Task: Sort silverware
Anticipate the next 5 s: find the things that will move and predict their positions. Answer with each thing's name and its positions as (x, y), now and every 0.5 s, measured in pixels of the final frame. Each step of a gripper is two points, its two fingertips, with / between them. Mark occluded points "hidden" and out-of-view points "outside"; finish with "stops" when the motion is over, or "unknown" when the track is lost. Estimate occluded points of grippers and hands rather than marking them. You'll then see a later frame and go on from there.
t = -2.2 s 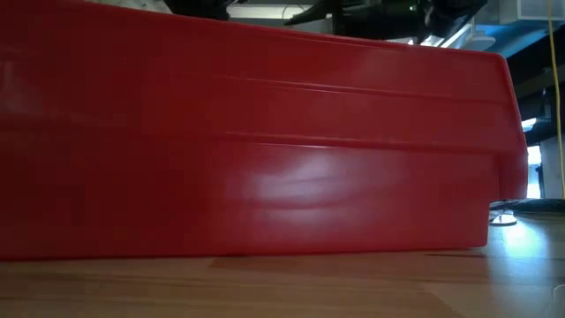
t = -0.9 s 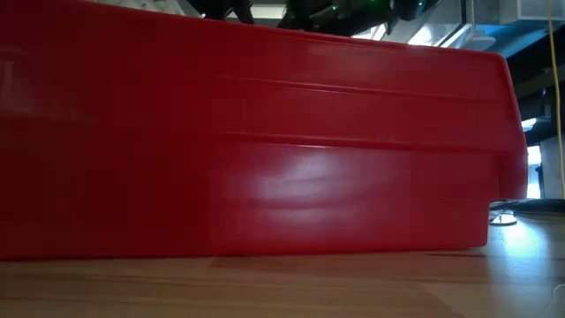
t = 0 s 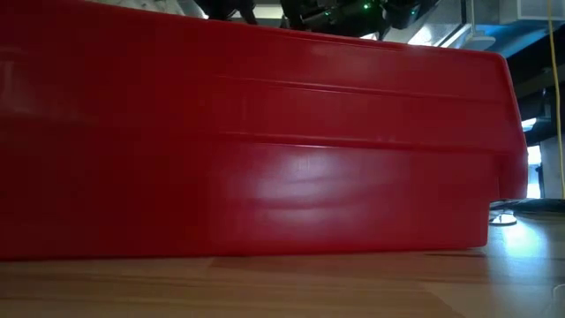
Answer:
left gripper: (227, 34)/(260, 31) (260, 28)/(286, 28) (259, 22)/(267, 10) (234, 21)/(244, 12) (199, 45)/(223, 38) (170, 77)/(200, 73) (121, 107)/(152, 102) (129, 128)/(160, 124) (134, 134)/(163, 130) (133, 135)/(158, 131) (128, 133)/(150, 128)
right gripper: (277, 38)/(299, 42) (289, 42)/(305, 43) (298, 48)/(311, 42) (303, 50)/(317, 45) (292, 61)/(312, 62) (271, 87)/(294, 91) (269, 108)/(295, 112) (273, 121)/(299, 126) (280, 125)/(305, 130) (289, 128)/(311, 133) (288, 130)/(310, 134)

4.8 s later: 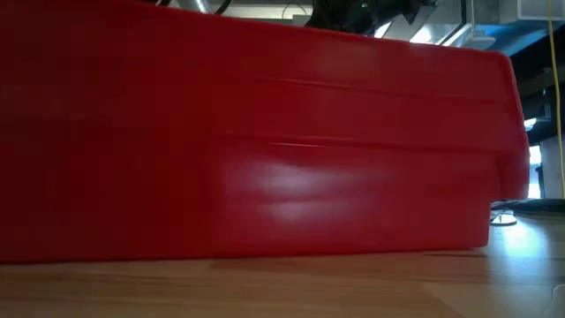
red plastic tray: (251, 137) (232, 138) stops

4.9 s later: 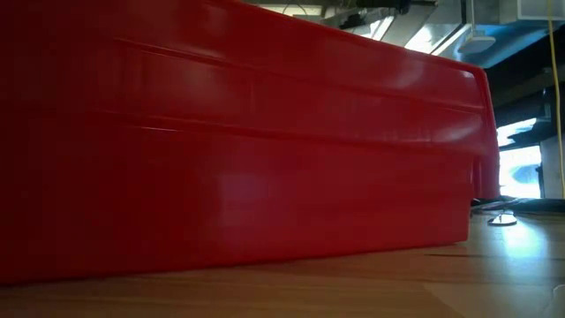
right gripper: outside outside outside (296, 84)/(313, 88) (278, 124)/(296, 128) (287, 155)/(305, 159) (287, 168)/(305, 172) (287, 168)/(305, 172) (287, 162)/(305, 166) (287, 155)/(305, 160) (287, 152)/(305, 157)

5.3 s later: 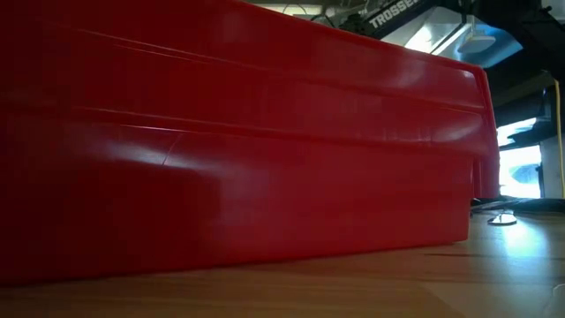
right gripper: (287, 159)/(305, 163) (269, 141)/(287, 146) (269, 150)/(287, 155) (269, 168)/(287, 172) (269, 143)/(286, 147) (265, 128)/(282, 133) (265, 128)/(282, 133) (269, 150)/(287, 155) (266, 140)/(283, 144) (257, 106)/(275, 110) (253, 80)/(270, 85)

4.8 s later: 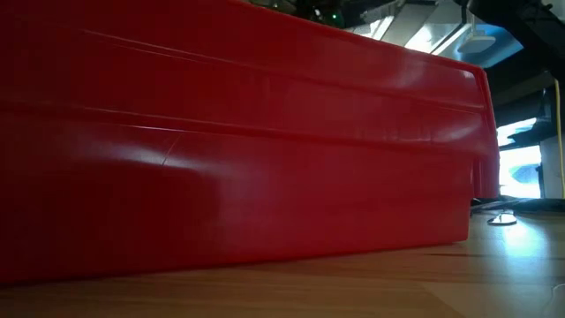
right gripper: (252, 79)/(269, 84) (254, 82)/(272, 86) (255, 80)/(273, 85) (254, 66)/(272, 71) (263, 72)/(281, 76) (256, 99)/(274, 103) (247, 132)/(265, 137) (245, 161)/(263, 166) (247, 172)/(265, 177) stops

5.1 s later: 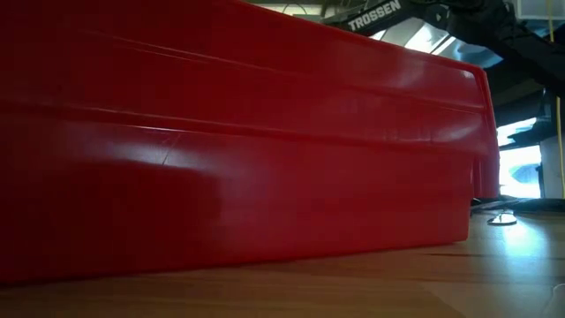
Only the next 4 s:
right gripper: (247, 168)/(265, 172) (256, 155)/(274, 159) (273, 168)/(290, 173) (279, 173)/(297, 178) (275, 153)/(292, 157) (283, 87)/(301, 91) (322, 75)/(340, 79) (366, 79)/(388, 84) (397, 84)/(419, 88)

